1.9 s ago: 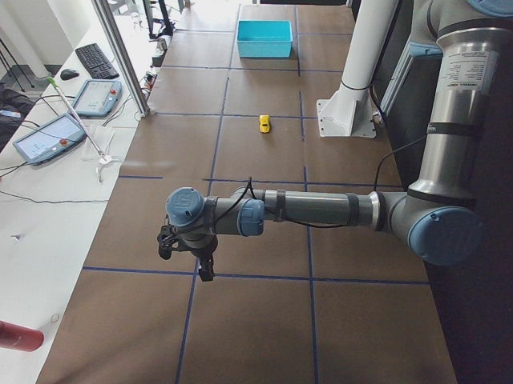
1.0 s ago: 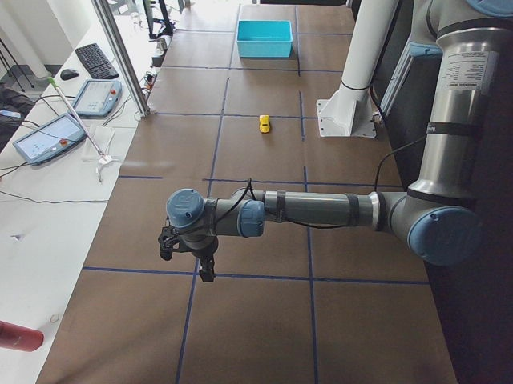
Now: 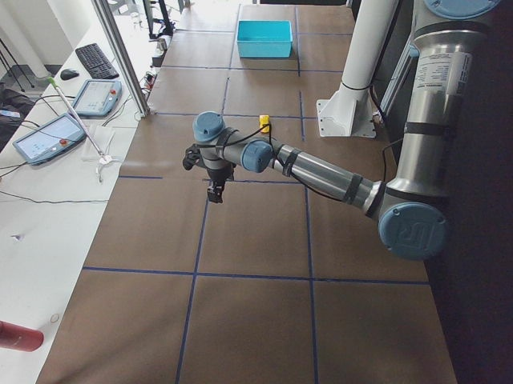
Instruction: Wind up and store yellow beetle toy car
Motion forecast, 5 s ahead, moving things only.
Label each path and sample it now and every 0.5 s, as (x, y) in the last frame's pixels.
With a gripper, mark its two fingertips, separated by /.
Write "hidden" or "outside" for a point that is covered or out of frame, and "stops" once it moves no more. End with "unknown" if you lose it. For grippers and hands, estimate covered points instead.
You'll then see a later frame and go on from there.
robot's left gripper: (221, 198)/(232, 177) (233, 155)/(248, 141) (251, 124)/(268, 114) (259, 97)/(275, 88) (263, 87)/(280, 79) (254, 93)/(273, 92) (249, 100)/(267, 102) (250, 110)/(267, 110) (255, 114)/(272, 114) (256, 116)/(273, 116) (256, 118)/(274, 118)

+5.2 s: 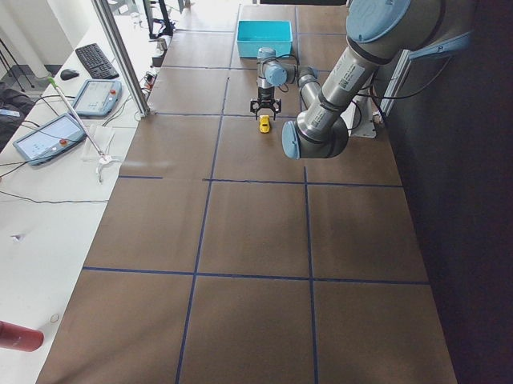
yellow beetle toy car: (265, 123) (261, 119) (258, 114) (256, 112) (255, 111) (254, 109) (254, 110) (255, 111) (255, 113) stops
robot's left gripper: (257, 119)/(274, 119) (260, 121)/(270, 121) (254, 114)/(264, 115) (250, 106)/(260, 107) (252, 104)/(261, 104) (250, 105)/(259, 106) (250, 106)/(260, 107) (251, 108)/(260, 108) (250, 110)/(260, 110) (250, 112)/(259, 112) (249, 114)/(259, 114)

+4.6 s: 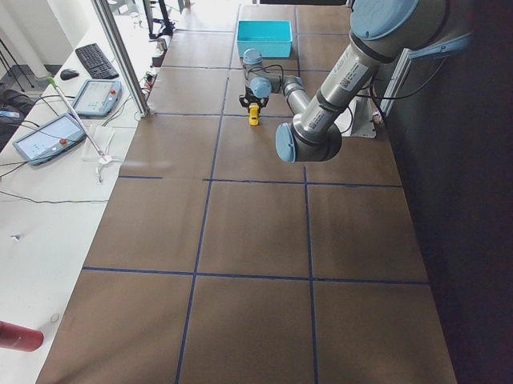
yellow beetle toy car: (253, 115) (253, 117) (253, 119) (253, 122) (253, 125) (253, 128) (253, 130) (253, 133) stops
robot's left gripper: (250, 112)/(259, 112) (249, 115)/(259, 114) (249, 118)/(259, 117) (250, 121)/(259, 121) (249, 124)/(259, 124) (249, 126)/(259, 126) (249, 129)/(259, 129) (249, 131)/(258, 131) stops

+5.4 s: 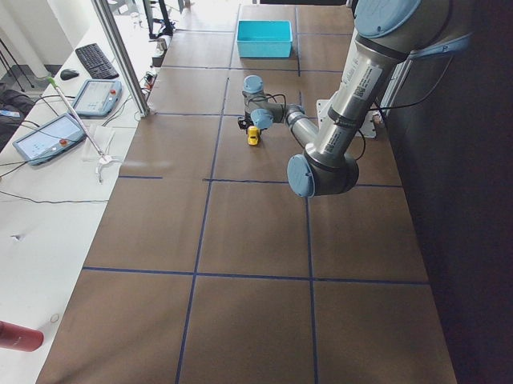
yellow beetle toy car: (253, 135) (254, 108) (254, 81) (255, 62) stops
robot's left gripper: (247, 133)/(261, 133) (245, 133)/(263, 133) (243, 134)/(261, 134) (228, 142)/(246, 140) (230, 152)/(249, 148) (235, 164)/(254, 158) (237, 175)/(256, 169) (237, 191)/(256, 183) (233, 220)/(252, 208) (217, 256)/(233, 237) (212, 271)/(223, 246)
robot's right gripper: outside outside outside outside outside outside (253, 1)/outside (256, 6)/(253, 0) (255, 27)/(248, 20) (259, 43)/(247, 37) (263, 50)/(249, 47)

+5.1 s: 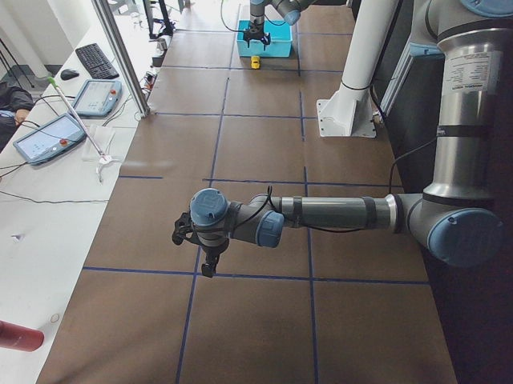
yellow beetle toy car: (255, 62) (255, 62) (255, 62) (255, 62) (255, 62) (255, 58) (255, 53) (256, 48) (258, 42) (261, 36) (264, 32)
robot's left gripper: (213, 272)/(223, 245) (217, 263)/(222, 235) (223, 265)/(226, 237) (229, 274)/(231, 246) (229, 279)/(232, 251) (229, 279)/(231, 251) (227, 280)/(230, 252) (225, 282)/(227, 254) (223, 282)/(226, 254) stops
robot's right gripper: (263, 51)/(249, 48) (263, 55)/(248, 54) (259, 60)/(244, 59) (259, 60)/(244, 59) (260, 61)/(245, 60) (260, 62)/(247, 62) (258, 64)/(251, 64) (259, 56)/(252, 55) (265, 35)/(257, 34) (270, 29)/(263, 30) (268, 36)/(261, 36)

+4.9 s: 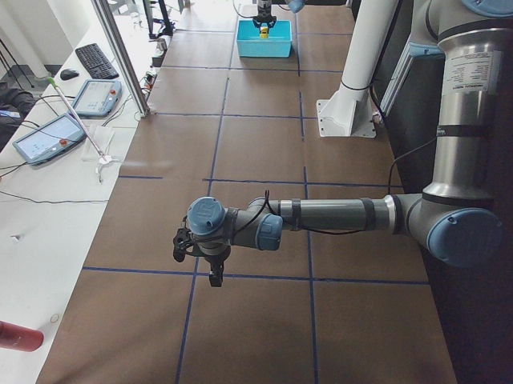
yellow beetle toy car: (264, 31) (266, 35) (267, 38) (267, 40) stops
robot's right gripper: (268, 36)/(261, 36) (270, 39)/(263, 39) (271, 42)/(264, 42) (271, 42)/(264, 43) (274, 41)/(261, 42) (274, 30)/(259, 29) (275, 11)/(263, 7) (273, 1)/outside outside stops

